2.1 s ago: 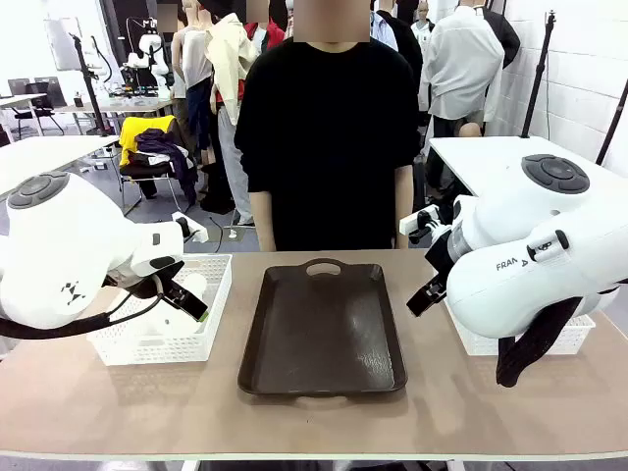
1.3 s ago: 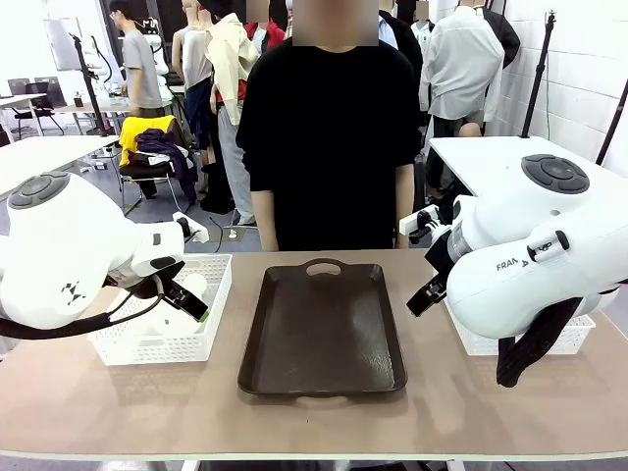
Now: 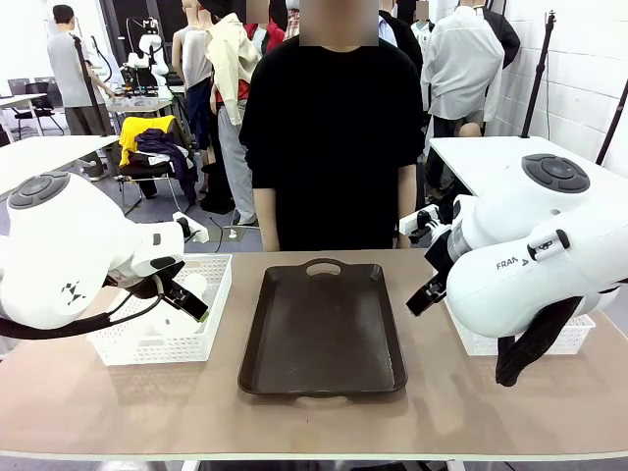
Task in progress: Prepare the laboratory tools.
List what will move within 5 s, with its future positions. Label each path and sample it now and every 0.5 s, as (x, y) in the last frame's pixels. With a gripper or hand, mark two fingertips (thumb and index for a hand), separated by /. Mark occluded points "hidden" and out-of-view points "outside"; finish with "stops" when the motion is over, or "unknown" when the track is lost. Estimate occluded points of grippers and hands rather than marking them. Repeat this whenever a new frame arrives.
hand on the right: (398, 249)/(403, 263) (398, 249)/(403, 263) (398, 249)/(403, 263) (396, 249)/(401, 263) (394, 249)/(399, 263) (422, 248)/(434, 254) (449, 236)/(468, 243) (461, 218)/(484, 236) (452, 218)/(474, 236) (446, 215)/(469, 234) (444, 217)/(467, 236)
robot's left gripper: (204, 317)/(174, 298) (201, 262)/(168, 242) (191, 221)/(169, 217) (164, 238)/(156, 248) (149, 231)/(150, 251) (148, 241)/(157, 273) (163, 257)/(165, 291) (162, 256)/(165, 291) (167, 259)/(169, 295) (162, 259)/(162, 293) (161, 258)/(162, 293)
robot's right gripper: (446, 288)/(413, 310) (444, 255)/(410, 273) (476, 243)/(448, 231) (498, 253)/(491, 220) (505, 267)/(503, 229) (500, 267)/(497, 229) (501, 265)/(499, 227) (501, 265)/(500, 227) (501, 265)/(499, 228) (502, 264)/(500, 227) (530, 242)/(514, 213)

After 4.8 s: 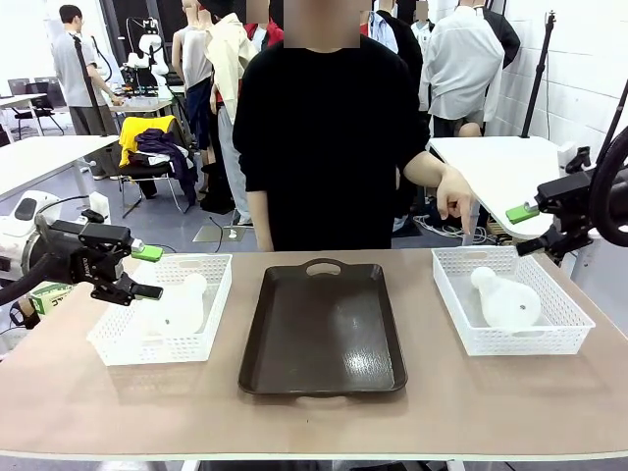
hand on the right: (444, 217)/(467, 236) (444, 217)/(467, 236) (443, 217)/(464, 236) (442, 217)/(462, 235) (442, 218)/(460, 235) (442, 218)/(459, 235) (438, 218)/(448, 233) (420, 248)/(430, 260) (396, 248)/(402, 262) stops
robot's right gripper: (515, 253)/(508, 219) (539, 223)/(507, 211) (524, 236)/(483, 246) (522, 254)/(481, 263) (521, 265)/(480, 271) (514, 269)/(474, 274) (513, 274)/(474, 277) (510, 282)/(470, 283) (508, 284)/(469, 285) (506, 287)/(474, 288) (504, 284)/(480, 285)

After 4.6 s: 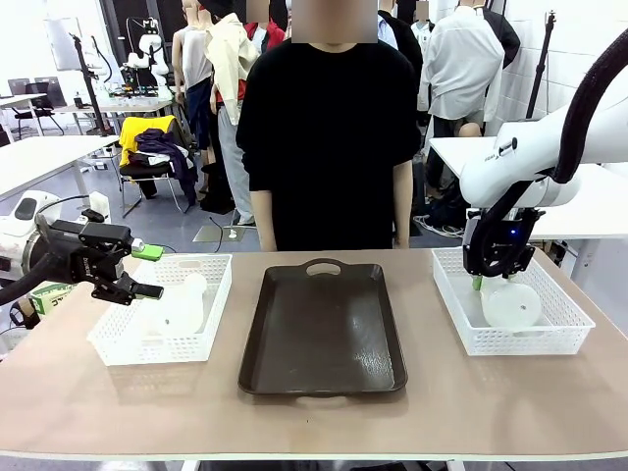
translucent white conical flask: (509, 299) (511, 298) (513, 297) (515, 298) (516, 298) (517, 298) (517, 298) (517, 298) (517, 298) (519, 294) (528, 284)
hand on the left: (278, 263)/(272, 277) (278, 263)/(272, 277) (278, 263)/(272, 277) (278, 263)/(272, 277) (278, 263)/(273, 277) (279, 263)/(274, 277) (280, 262)/(274, 276) (282, 254)/(275, 269) (300, 239)/(293, 250) (313, 230)/(304, 241) (311, 234)/(299, 251)
robot's right gripper: (505, 287)/(477, 288) (504, 284)/(481, 284) (505, 284)/(482, 284) (507, 285)/(484, 285) (508, 284)/(485, 284) (508, 284)/(485, 284) (508, 284)/(485, 284) (508, 284)/(485, 284) (508, 284)/(485, 284) (513, 265)/(489, 265) (525, 247)/(499, 248)

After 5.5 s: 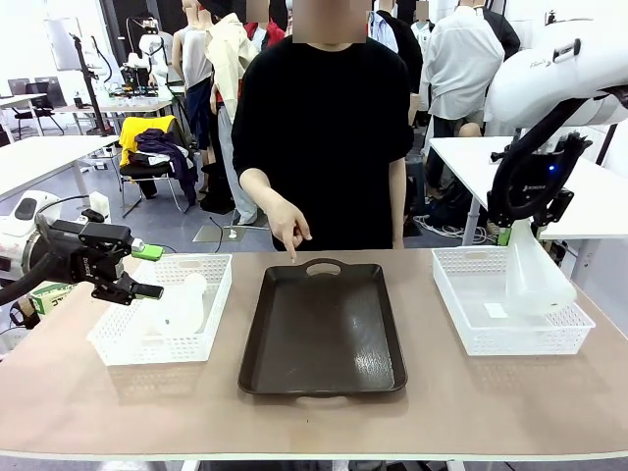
translucent white conical flask: (536, 275) (540, 272) (541, 272) (523, 263) (465, 259) (389, 282) (350, 298) (346, 294) stops
hand on the left: (310, 238)/(294, 261) (310, 235)/(294, 259) (303, 233)/(287, 257) (303, 235)/(287, 259) (295, 233)/(278, 253) (271, 228)/(250, 239) (260, 196)/(234, 172) (267, 179)/(239, 141) (269, 180)/(243, 137) (266, 188)/(245, 139) (264, 198)/(248, 152)
hand on the right: (392, 250)/(397, 263) (392, 250)/(397, 263) (392, 250)/(397, 263) (394, 249)/(400, 263) (395, 248)/(401, 262) (395, 248)/(401, 262) (397, 248)/(403, 261) stops
robot's right gripper: (532, 243)/(505, 244) (536, 239)/(509, 241) (536, 239)/(509, 241) (524, 235)/(498, 237) (448, 217)/(422, 217) (368, 246)/(343, 246) (340, 274)/(317, 274) (340, 268)/(317, 267) stops

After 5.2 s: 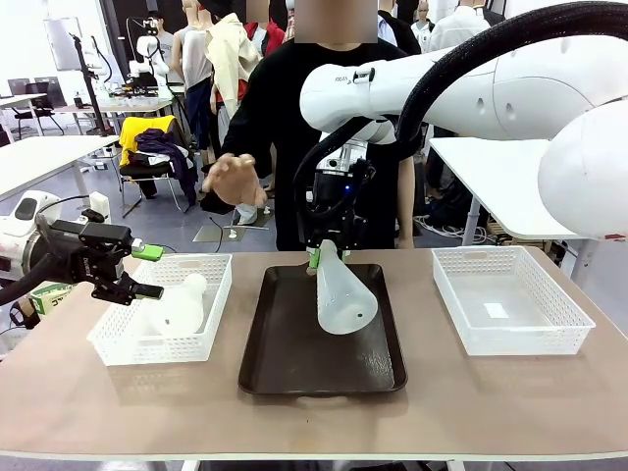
translucent white conical flask: (344, 292) (344, 292) (344, 292) (344, 292) (344, 292) (347, 281) (350, 263) (344, 255) (339, 256) (332, 253) (320, 242)
hand on the left: (263, 203)/(250, 159) (267, 216)/(231, 208) (268, 224)/(230, 234) (267, 217)/(255, 235) (280, 224)/(276, 239) (286, 239)/(279, 251) (281, 249)/(275, 265) (281, 252)/(275, 268) (278, 256)/(273, 271) stops
robot's right gripper: (339, 269)/(316, 268) (339, 269)/(316, 268) (339, 269)/(316, 268) (339, 269)/(316, 268) (339, 269)/(316, 268) (339, 264)/(317, 264) (335, 235)/(319, 236) (325, 227)/(321, 231) (320, 228)/(320, 233) (315, 229)/(315, 235) (307, 212)/(308, 221)

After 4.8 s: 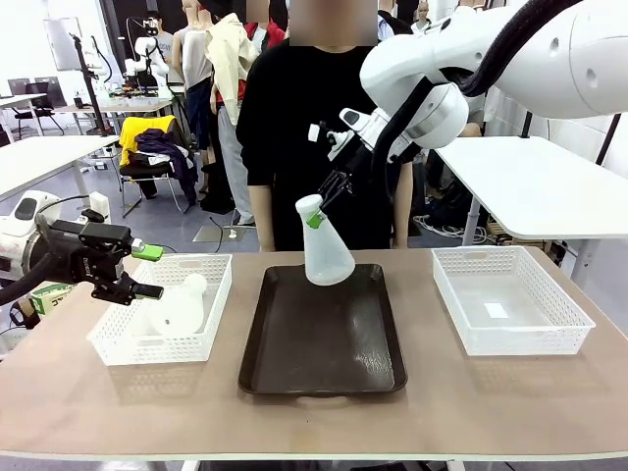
translucent white conical flask: (325, 244) (314, 248) (310, 263) (311, 272) stops
hand on the right: (394, 248)/(399, 262) (395, 248)/(400, 262) (397, 248)/(402, 262) (397, 248)/(402, 262) (397, 248)/(402, 262) (396, 248)/(401, 262) (396, 248)/(401, 262) (397, 248)/(402, 262) (399, 248)/(405, 261) (404, 246)/(411, 260) (406, 246)/(413, 260)
robot's right gripper: (310, 219)/(311, 227) (303, 220)/(303, 229) (300, 238)/(300, 247) (301, 244)/(302, 253) (304, 240)/(306, 253) (316, 237)/(319, 253) (315, 239)/(317, 254) (315, 239)/(317, 254) (315, 239)/(317, 254) (339, 219)/(341, 235) (403, 209)/(399, 225)

